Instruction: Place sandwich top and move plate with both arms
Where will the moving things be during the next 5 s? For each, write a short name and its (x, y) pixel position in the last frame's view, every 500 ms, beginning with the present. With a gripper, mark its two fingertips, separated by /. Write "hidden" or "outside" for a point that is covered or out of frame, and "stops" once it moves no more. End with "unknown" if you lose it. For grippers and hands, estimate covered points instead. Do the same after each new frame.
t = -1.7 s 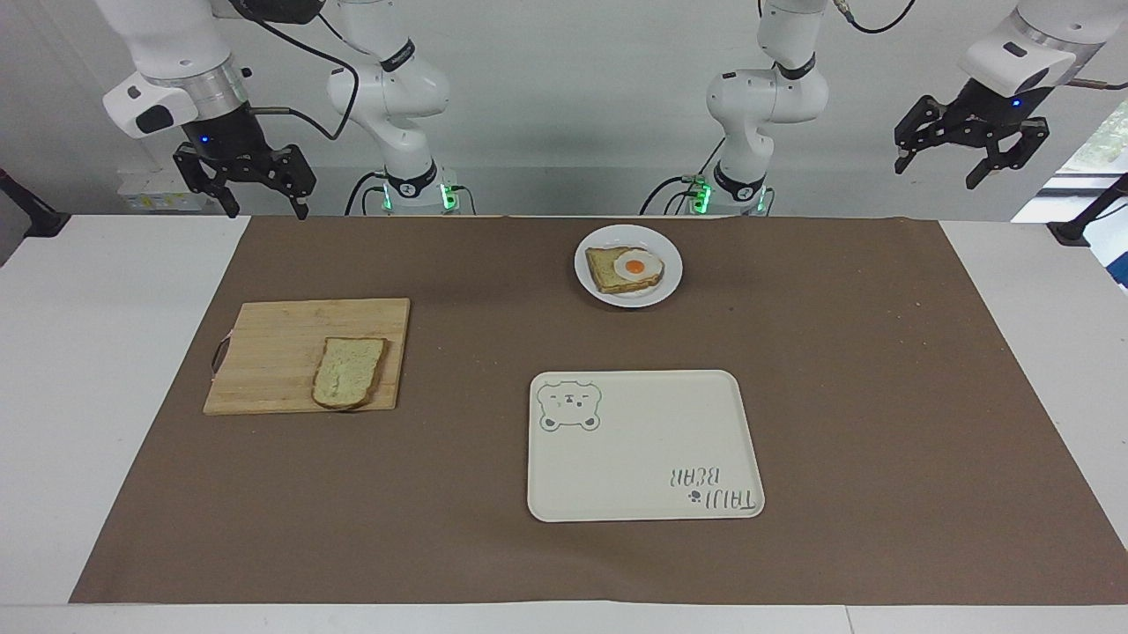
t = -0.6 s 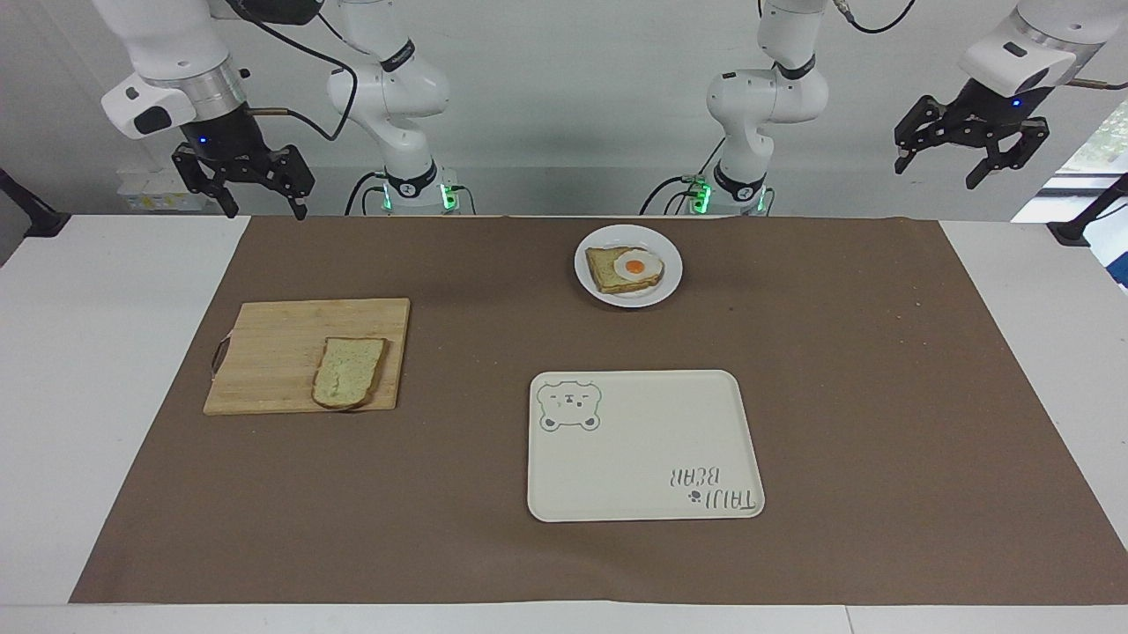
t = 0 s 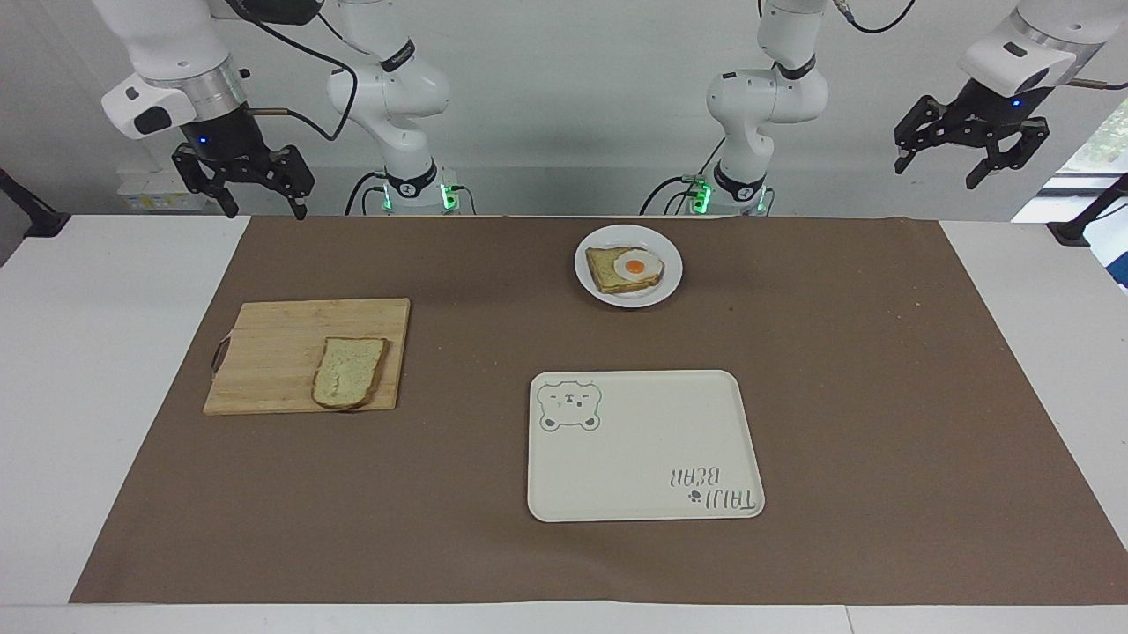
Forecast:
robot's right gripper: (235, 213)/(299, 215) (235, 213)/(299, 215) (235, 213)/(299, 215) (236, 213)/(299, 216) (236, 214)/(299, 216) (242, 215)/(307, 215) (250, 226)/(314, 226) (263, 315)/(323, 315) (276, 376)/(332, 377) (287, 393)/(334, 396) (296, 387)/(340, 388)

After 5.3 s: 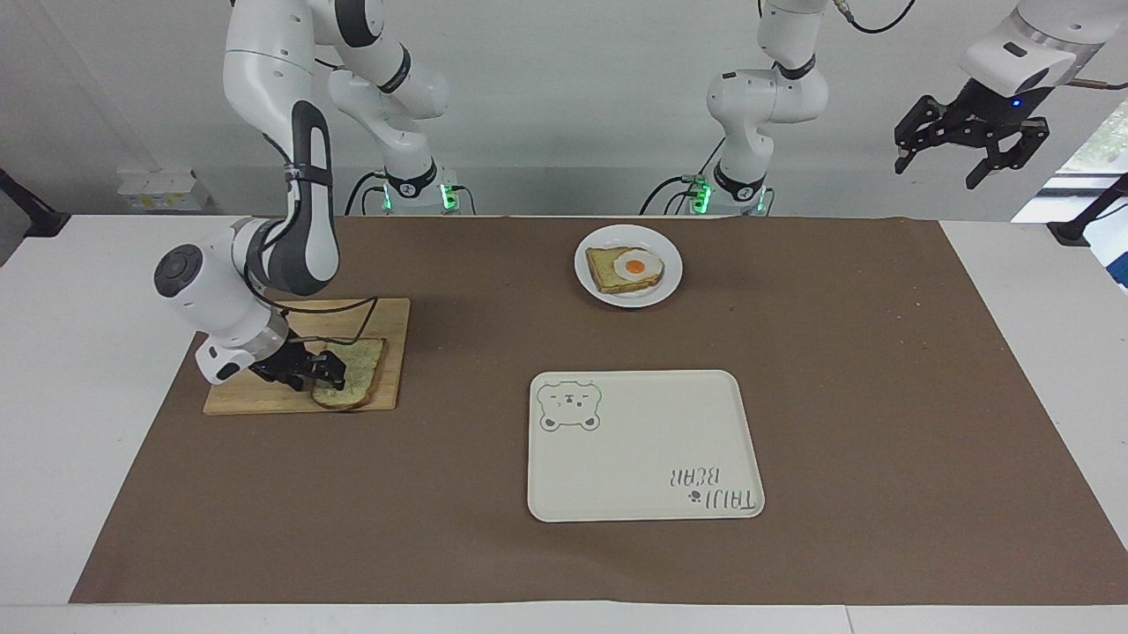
plain bread slice: (349, 372) (349, 371) (350, 370) (356, 354) (401, 321) (461, 299) (528, 281) (587, 271) (628, 265) (641, 268) (641, 271)
robot's right gripper: (301, 386)/(340, 386) (317, 388)/(328, 387) (320, 387)/(325, 386) (321, 366)/(326, 365) (375, 329)/(380, 328) (430, 310)/(434, 308) (501, 288)/(506, 287) (569, 276)/(573, 275) (613, 269)/(618, 268) (617, 272)/(621, 271) (619, 281)/(624, 280)

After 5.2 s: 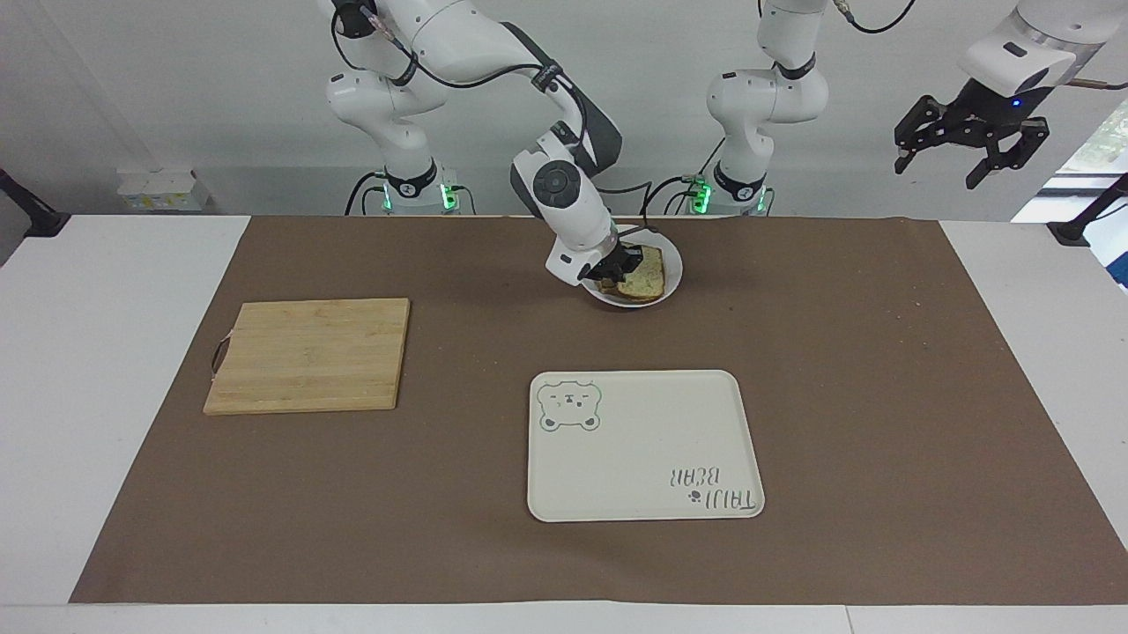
robot's right gripper: (617, 281)/(621, 280) (612, 281)/(616, 279) (607, 283)/(618, 279) (581, 294)/(622, 279) (531, 303)/(578, 289) (476, 315)/(527, 305) (458, 311)/(512, 301) (381, 309)/(440, 306) (290, 262)/(351, 268) (250, 237)/(310, 244) (218, 220)/(281, 223)

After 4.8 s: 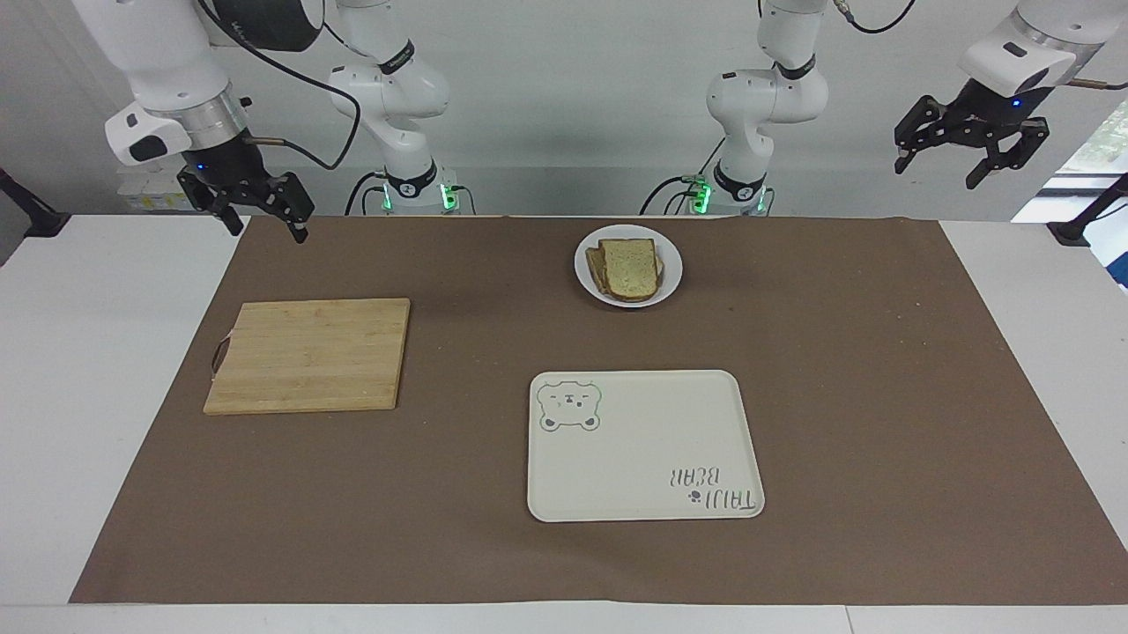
plain bread slice: (629, 268) (629, 268) (629, 268) (629, 268) (629, 268) (629, 268) (629, 268) (629, 268) (622, 264) (638, 277) (661, 346)
white round plate: (628, 266) (628, 266) (628, 266) (628, 266) (628, 266) (628, 266) (628, 266) (628, 266) (622, 264) (642, 275) (661, 344)
egg-topped bread slice: (622, 269) (622, 269) (622, 269) (622, 269) (622, 269) (622, 269) (622, 269) (622, 269) (617, 268) (635, 282) (654, 351)
fried egg: hidden hidden hidden hidden hidden hidden hidden hidden hidden (651, 275) (672, 342)
robot's left gripper: (902, 169)/(969, 181) (902, 169)/(969, 181) (896, 168)/(962, 181) (808, 181)/(857, 205) (700, 231)/(734, 253) (676, 246)/(698, 263) (675, 260)/(689, 270) (667, 258)/(677, 265) (668, 259)/(669, 260) (692, 266)/(693, 267) (718, 326)/(719, 328)
robot's right gripper: (238, 230)/(299, 236) (218, 219)/(282, 222) (230, 221)/(293, 223) (238, 211)/(302, 214) stops

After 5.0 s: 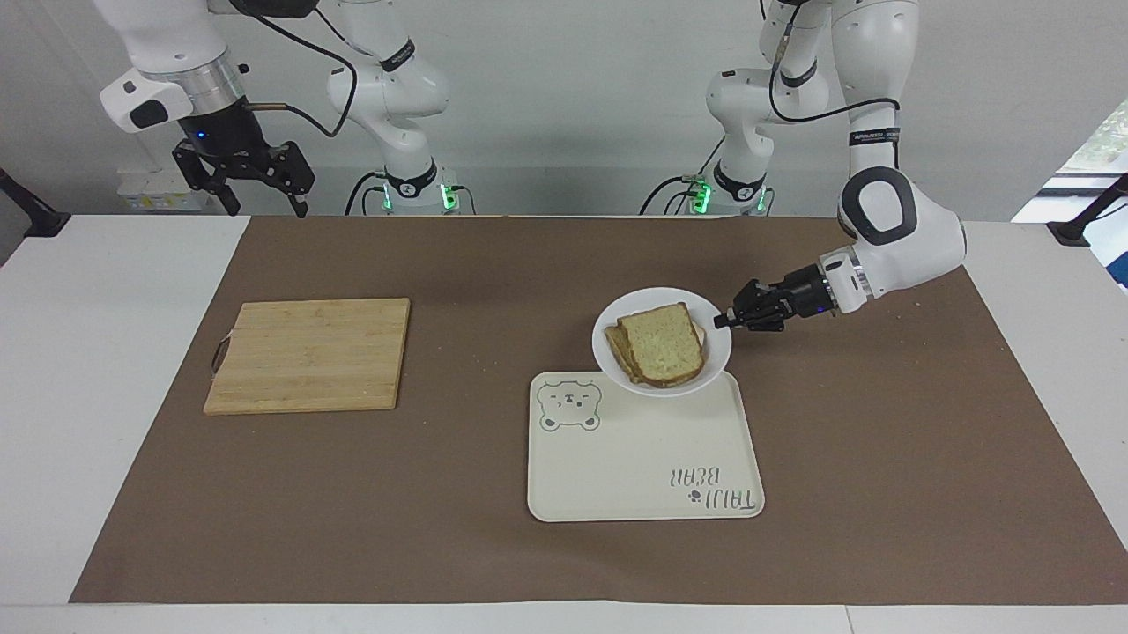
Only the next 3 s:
plain bread slice: (661, 343) (667, 407) (657, 432) (652, 450) (659, 458) stops
white round plate: (661, 342) (667, 404) (658, 428) (652, 447) stops
egg-topped bread slice: (654, 349) (659, 412) (649, 437) (645, 455) stops
fried egg: (671, 340) (678, 402) (669, 426) (665, 443) hidden hidden hidden
robot's left gripper: (717, 323)/(718, 324) (725, 381)/(726, 382) (707, 411)/(709, 411) (704, 420)/(710, 423) (743, 414)/(778, 427) (842, 341)/(899, 359) (894, 217)/(962, 232)

